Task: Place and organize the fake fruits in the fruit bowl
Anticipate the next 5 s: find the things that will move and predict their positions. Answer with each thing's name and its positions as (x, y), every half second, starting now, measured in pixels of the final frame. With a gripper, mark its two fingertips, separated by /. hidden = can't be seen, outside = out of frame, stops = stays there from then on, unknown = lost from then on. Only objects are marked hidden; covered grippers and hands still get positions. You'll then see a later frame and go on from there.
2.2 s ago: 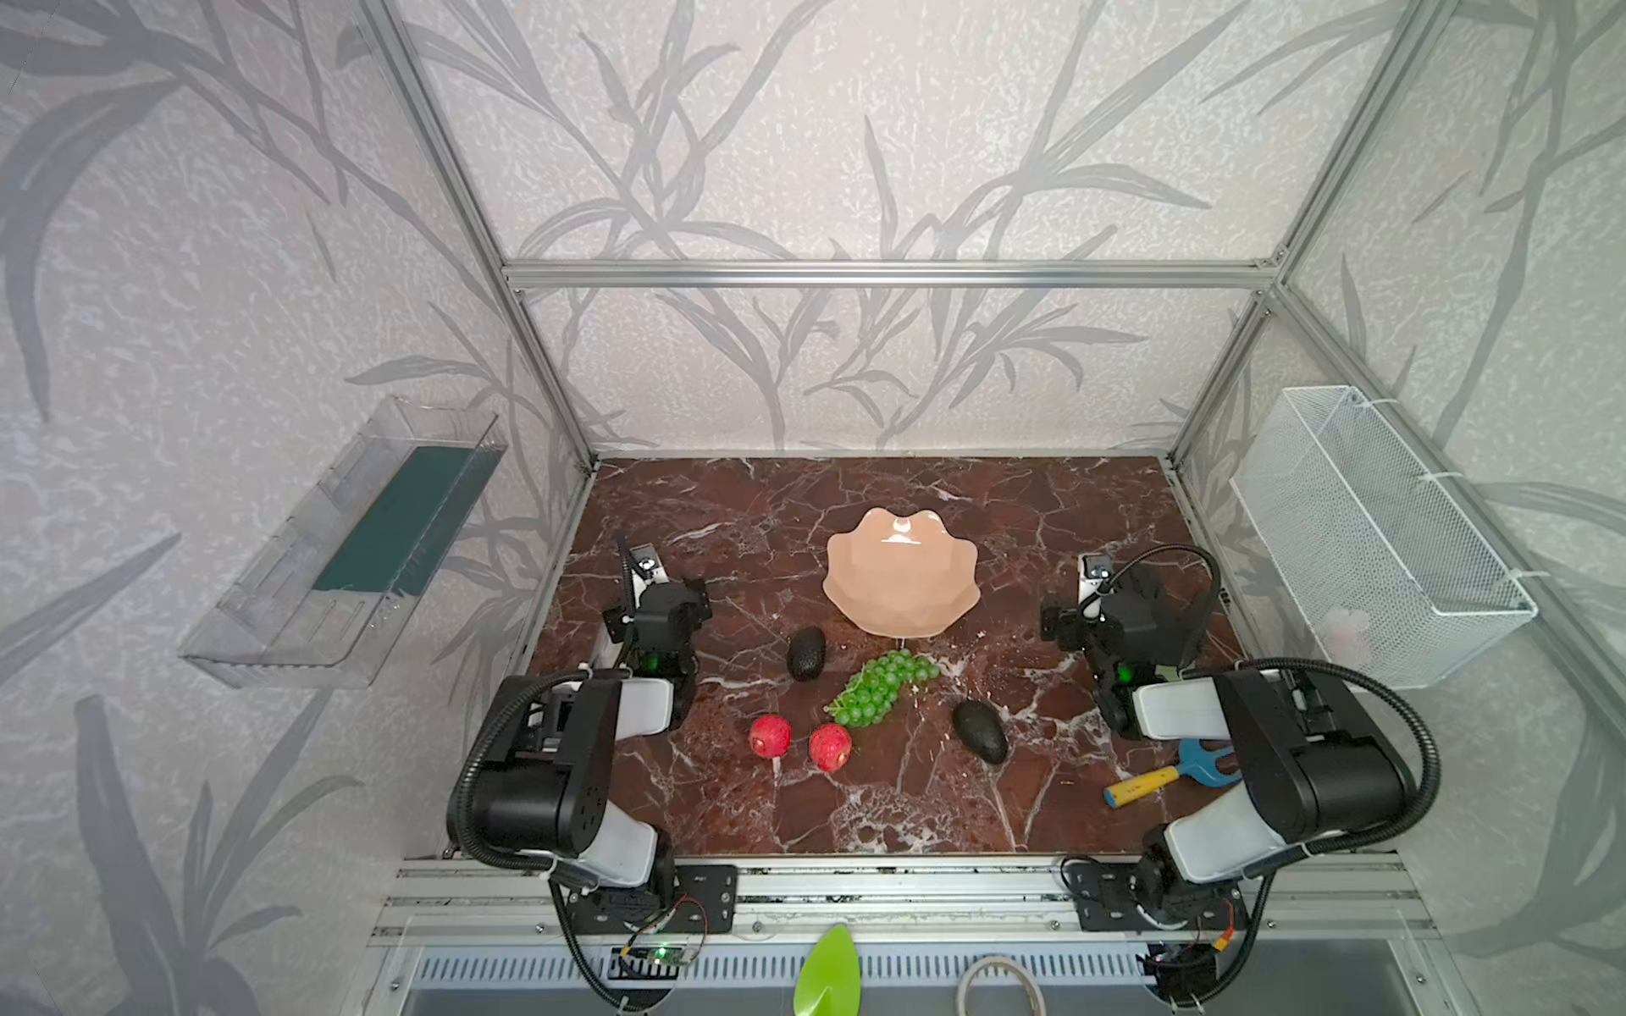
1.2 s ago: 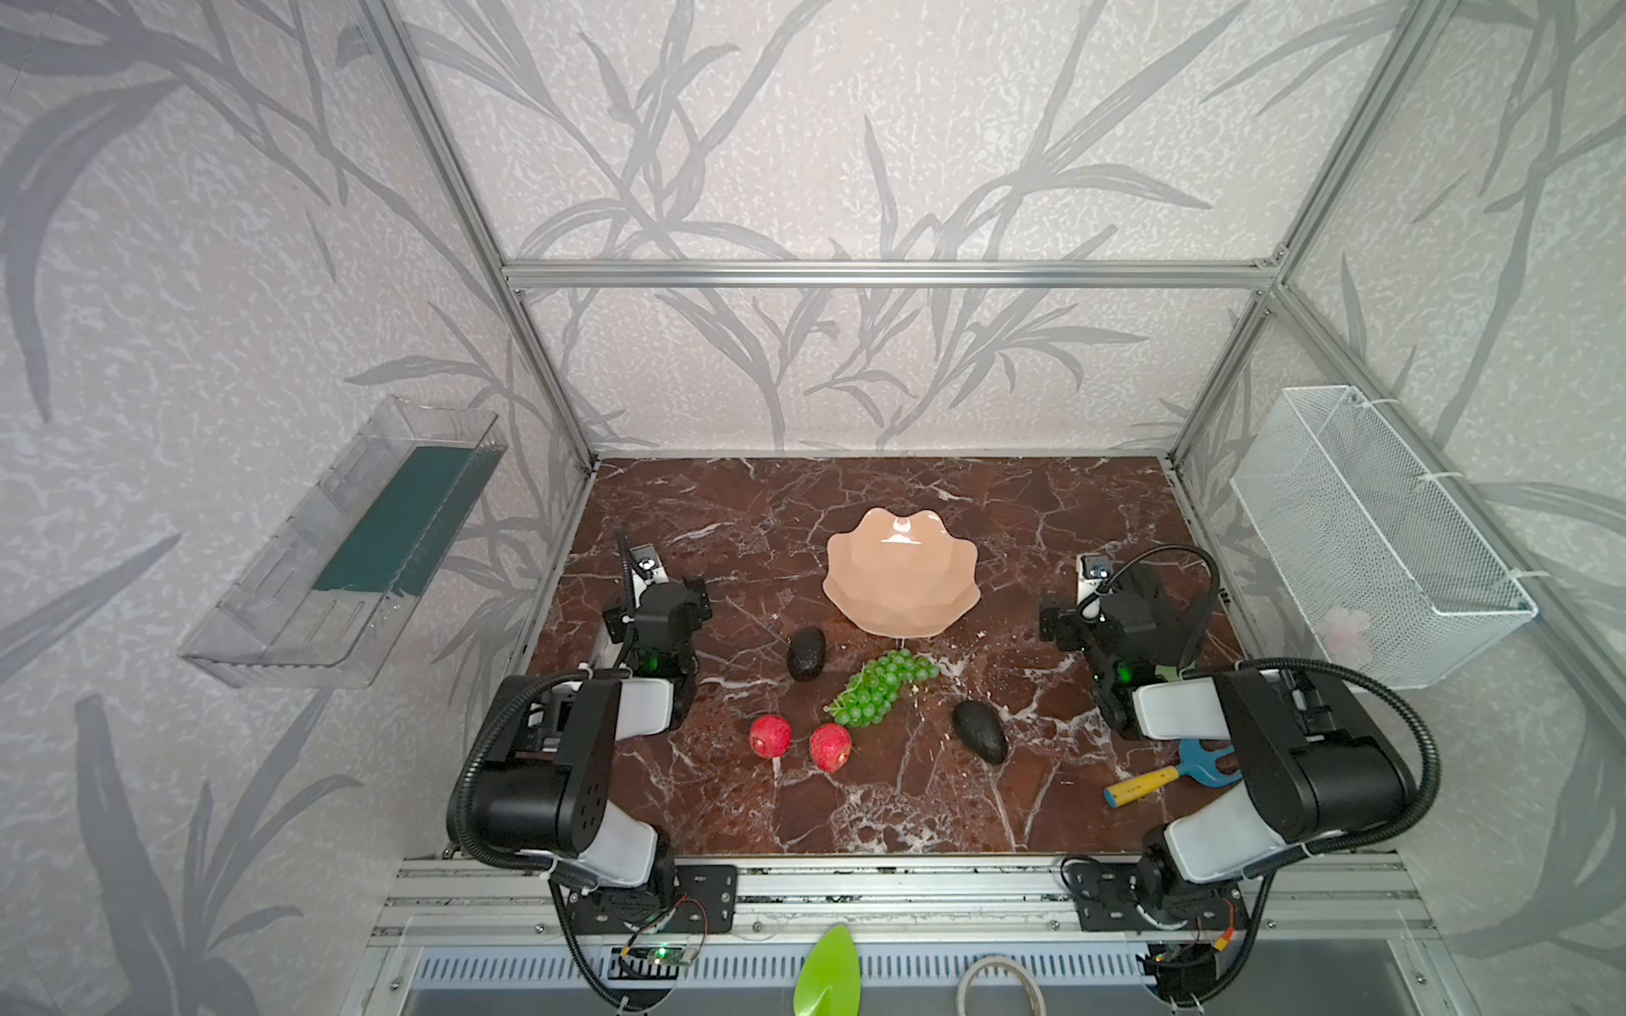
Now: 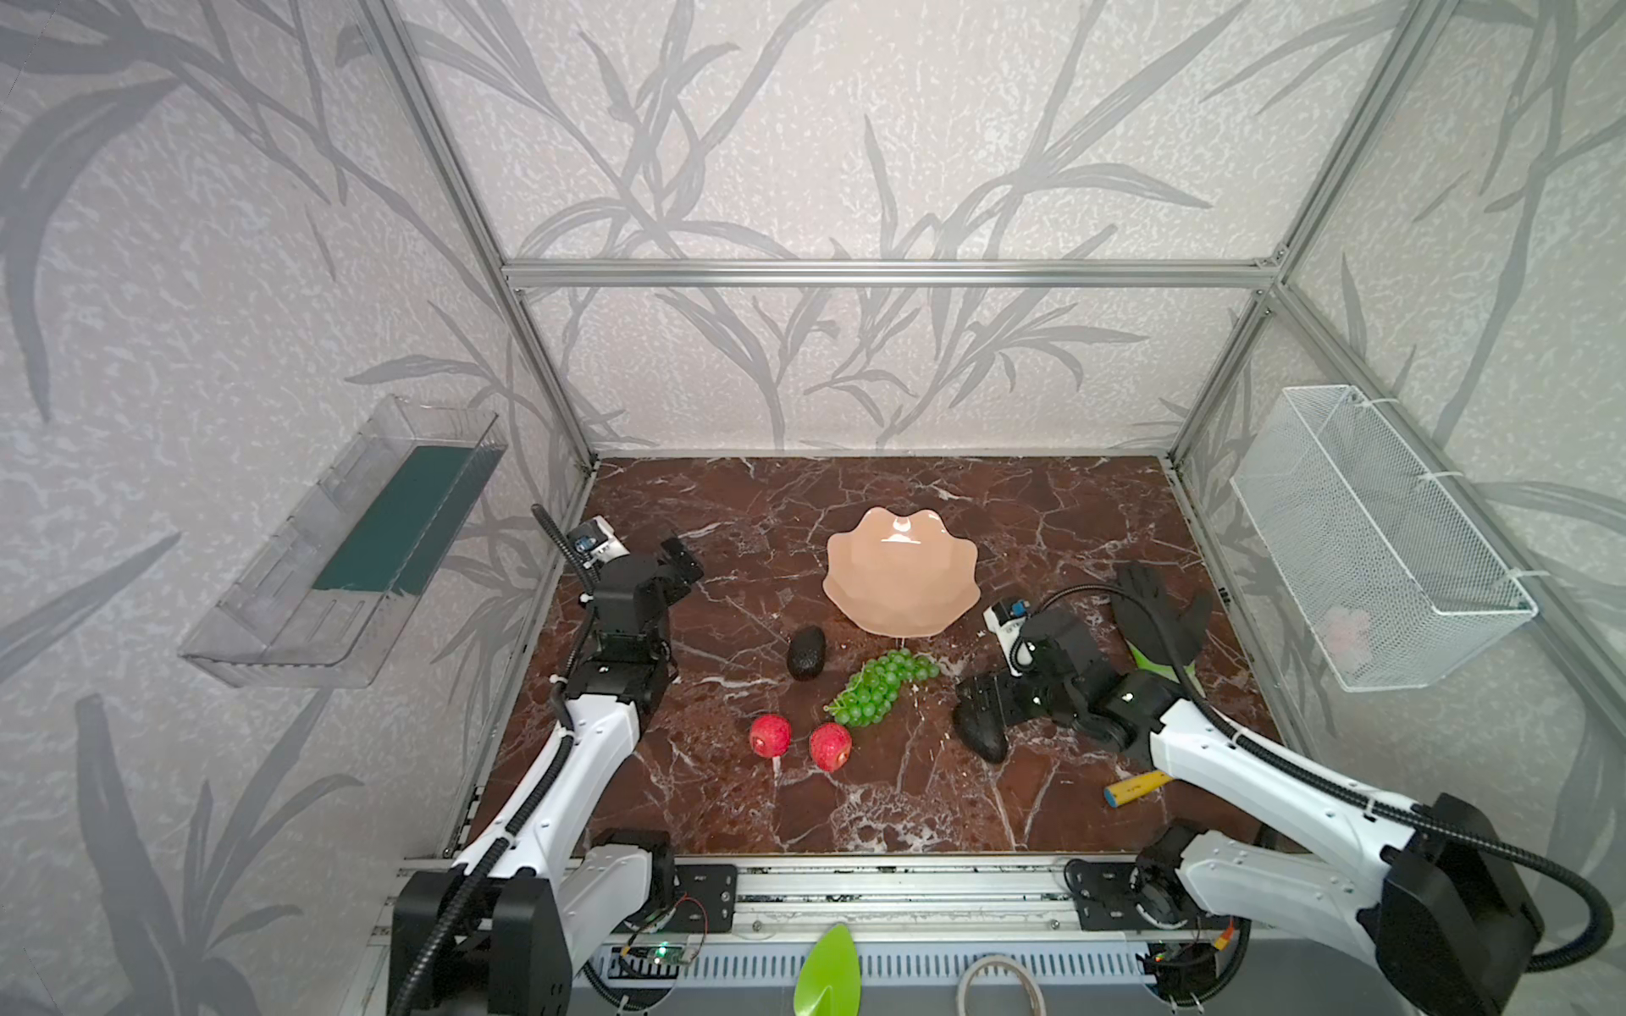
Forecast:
large dark avocado: (981, 732) (981, 732) (957, 635) (912, 568) (889, 565) stops
red apple: (770, 737) (770, 737) (770, 737) (770, 737) (770, 737) (770, 737) (768, 738) (765, 742) (792, 668) (848, 584) (878, 587)
robot's left gripper: (616, 570)/(672, 535) (617, 573)/(673, 537) (616, 574)/(671, 537) (621, 595)/(673, 555) (679, 646)/(727, 616) (718, 728)/(771, 705) (735, 745)/(787, 725) (752, 736)/(781, 725) (765, 692)/(793, 683) (841, 563)/(866, 559) (872, 584)/(896, 582)
robot's right gripper: (956, 694)/(1003, 678) (954, 731)/(987, 720) (950, 642)/(984, 631) (881, 545)/(911, 536) (873, 571)/(900, 560) (871, 573)/(902, 562) (873, 530)/(918, 518) (919, 541)/(968, 530) (949, 543)/(999, 537) (985, 563)/(1037, 558) (998, 588)/(1051, 583)

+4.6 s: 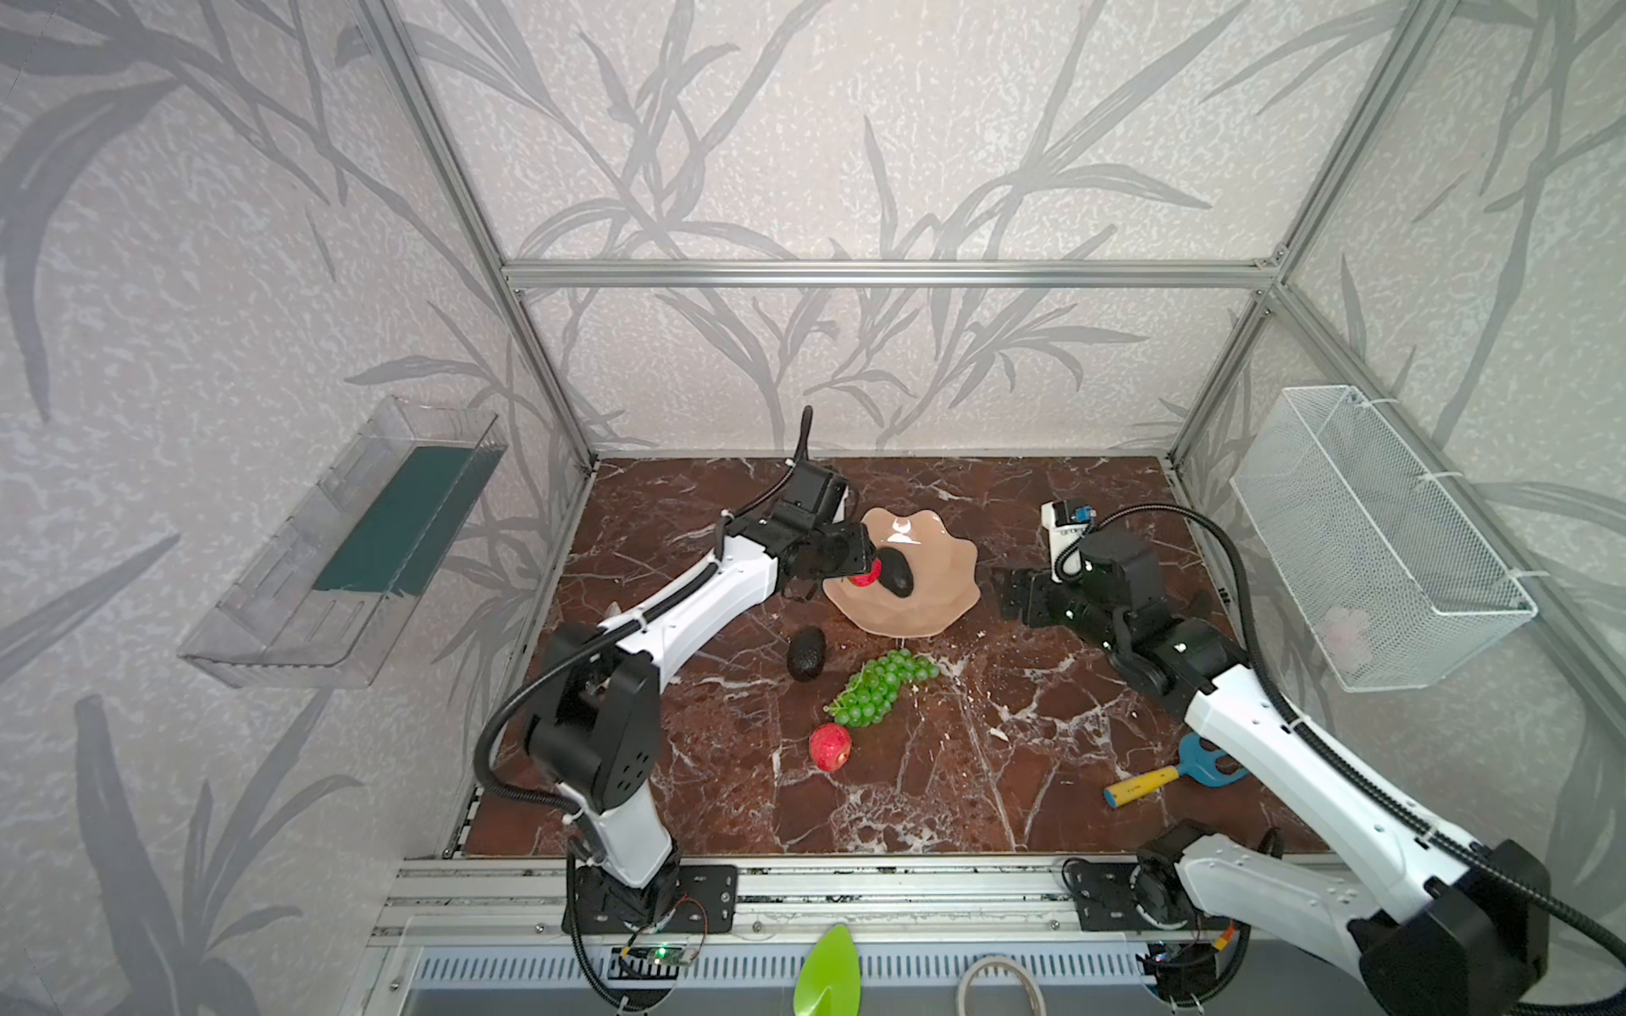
small dark avocado: (805, 653) (805, 653) (805, 653) (805, 653) (805, 653) (801, 656) (835, 633) (889, 598) (913, 588) stops
red apple: (864, 569) (882, 592) (887, 592) (896, 597) (898, 599) (897, 599) hidden hidden (892, 599) stops
robot's left gripper: (854, 557)/(879, 553) (875, 583)/(898, 581) (876, 582)/(907, 578) (854, 564)/(893, 559) (649, 581)/(705, 548) (613, 597)/(669, 558) (610, 604)/(665, 564) (613, 605)/(667, 564) (624, 606)/(676, 566) (655, 618)/(701, 584) (727, 656)/(774, 634)
robot's right gripper: (992, 571)/(1044, 566) (998, 588)/(1051, 583) (998, 588)/(1051, 584) (976, 600)/(1026, 593) (810, 647)/(857, 623) (778, 665)/(823, 642) (789, 664)/(819, 648) (895, 568)/(929, 561) (913, 589)/(944, 584) (911, 588)/(944, 584) (910, 559)/(959, 555)

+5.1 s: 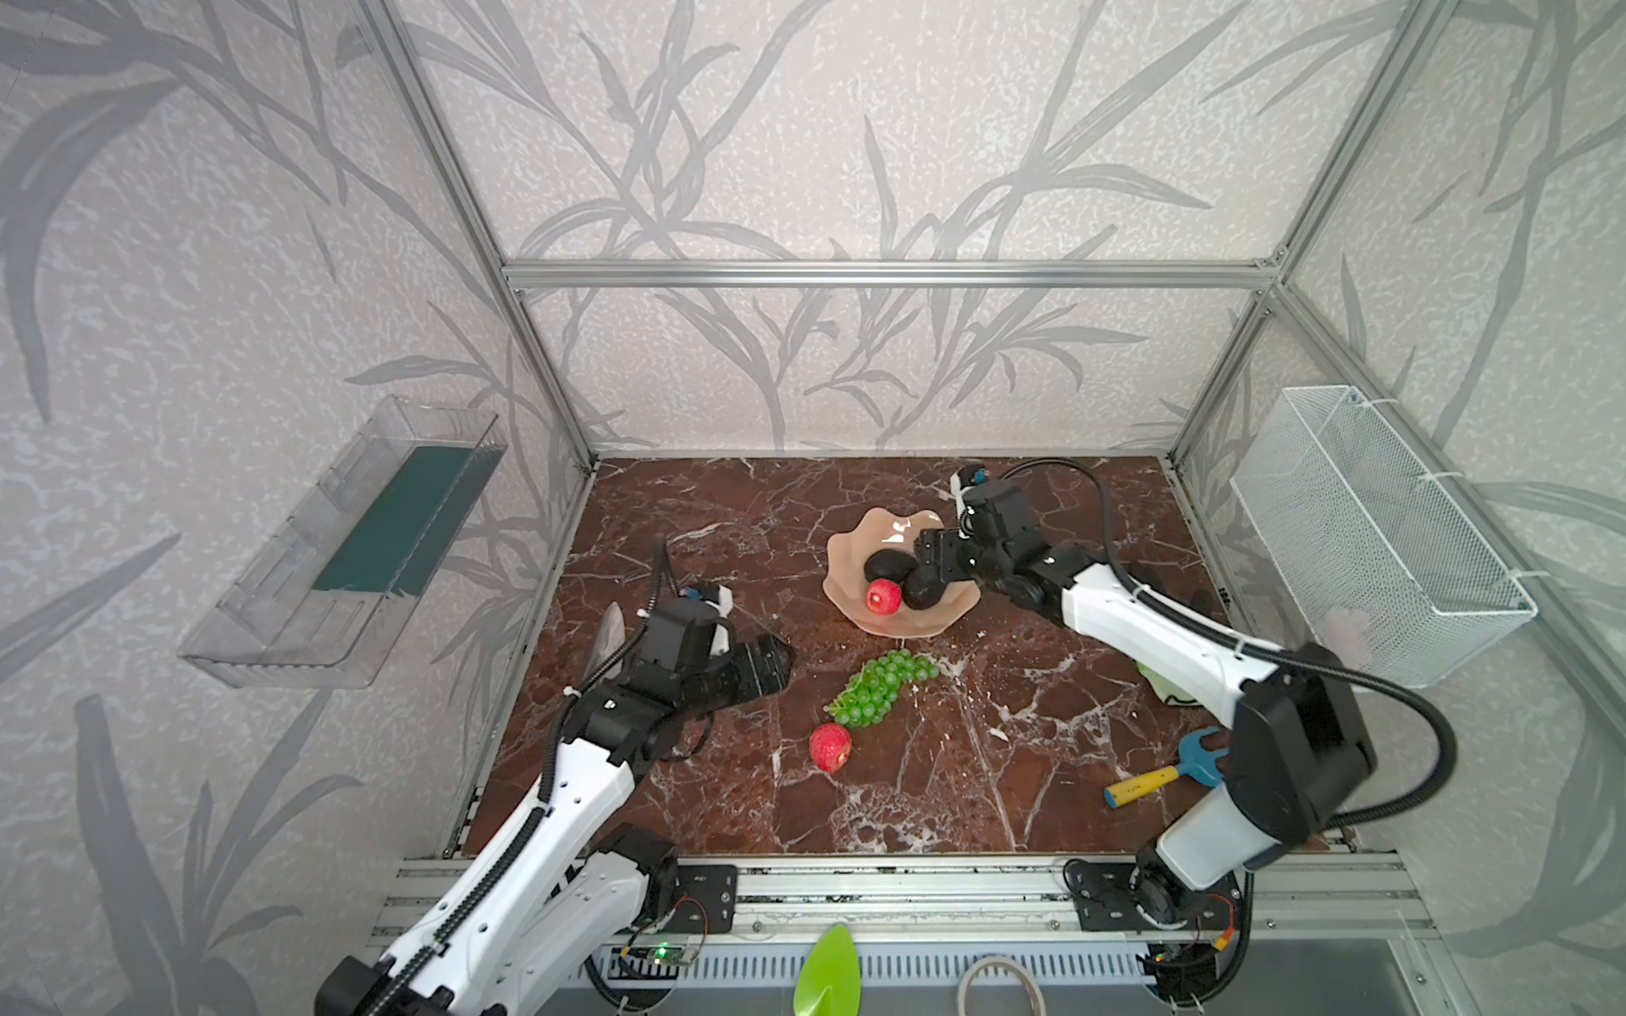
red apple: (831, 747) hidden hidden hidden hidden hidden hidden (856, 579) stops
robot's left gripper: (748, 670)/(797, 655) (792, 735)/(846, 740) (801, 750)/(851, 758) (807, 744)/(838, 749) (796, 647)/(828, 648) (835, 574)/(864, 573) (848, 568)/(875, 567) (848, 576)/(884, 574) (809, 526)/(854, 521) (683, 546)/(736, 524) (661, 557)/(713, 530)
robot's right gripper: (917, 544)/(967, 541) (946, 569)/(1000, 566) (961, 573)/(1016, 571) (966, 575)/(1020, 574) (966, 581)/(1020, 580) (976, 586)/(1030, 585) (981, 589)/(1035, 589) (982, 589)/(1036, 589) (957, 607)/(1008, 598) (866, 683)/(915, 659) (842, 701)/(900, 692)

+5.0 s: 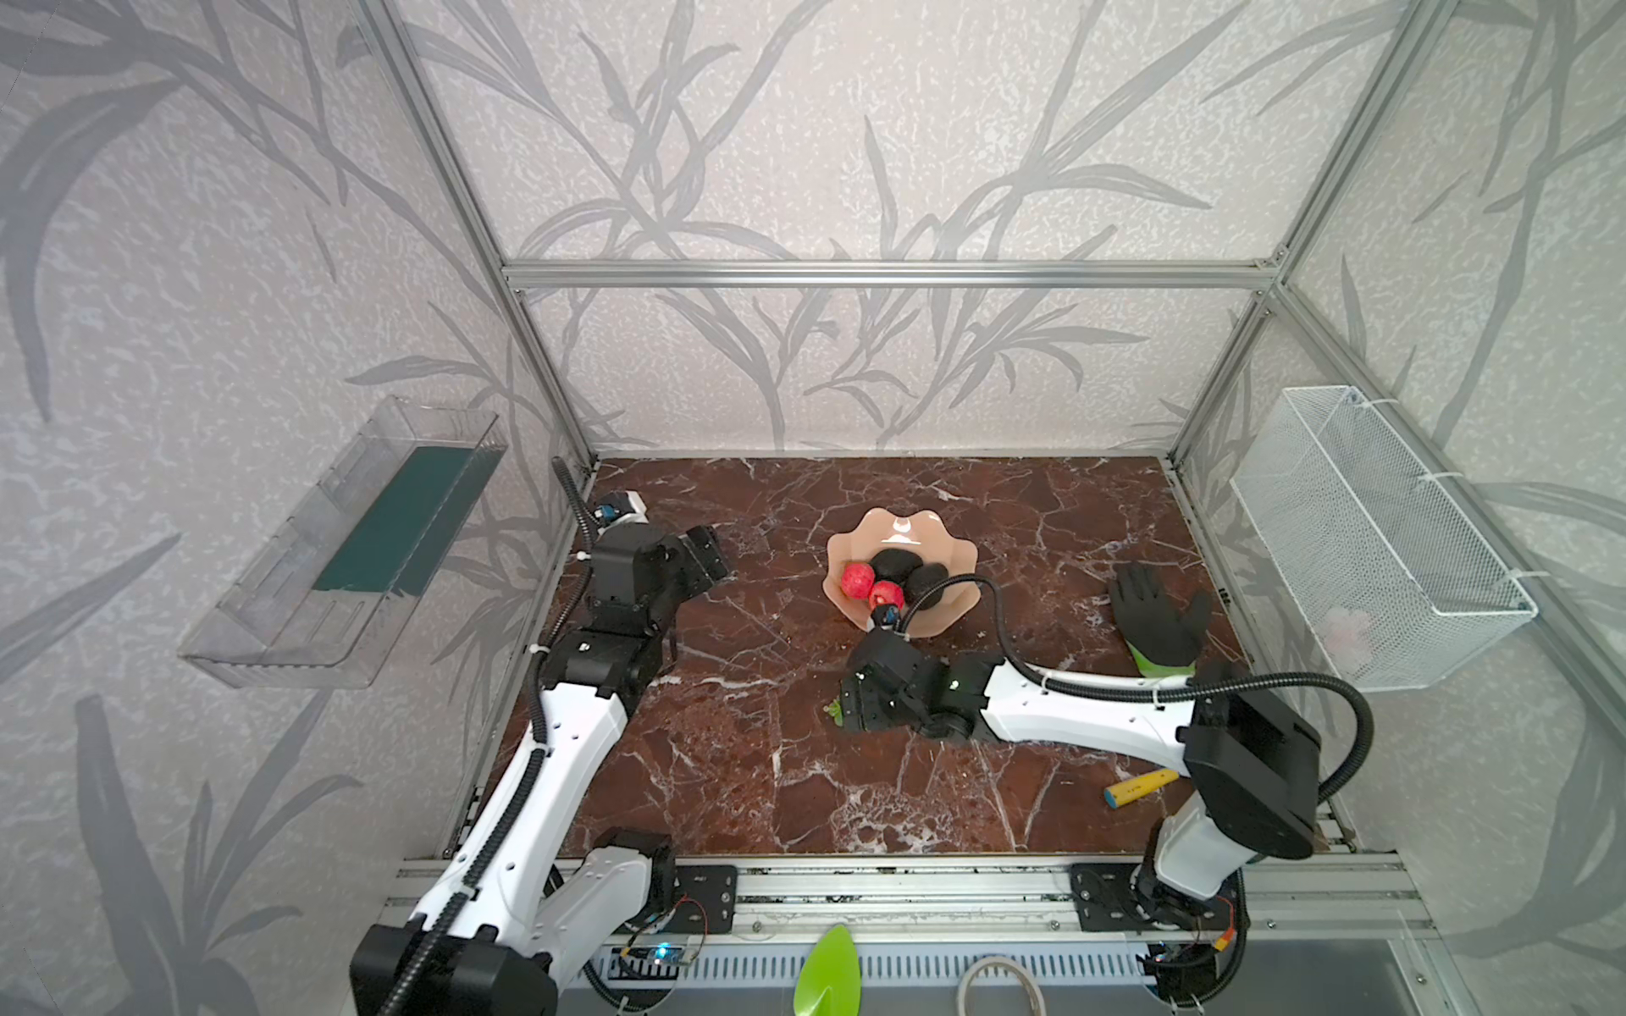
green grape bunch: (879, 686) (879, 686) (890, 698) (921, 707) (936, 686) (927, 623) (918, 560) (895, 567) stops
robot's left gripper: (661, 558)/(713, 531) (660, 564)/(711, 535) (659, 564)/(709, 535) (659, 562)/(707, 533) (659, 562)/(708, 533) (658, 562)/(706, 532) (656, 563)/(704, 533) (653, 564)/(701, 533) (651, 563)/(701, 533) (640, 598)/(699, 578) (630, 606)/(690, 592)
robot's right gripper: (841, 700)/(899, 691) (830, 693)/(883, 693) (870, 708)/(896, 707) (915, 701)/(941, 700) (944, 679)/(970, 677) (957, 587)/(984, 586) (909, 529)/(934, 525) (878, 555)/(914, 547) (891, 550)/(947, 539) (1031, 592)/(1094, 590) (1063, 609)/(1127, 609)

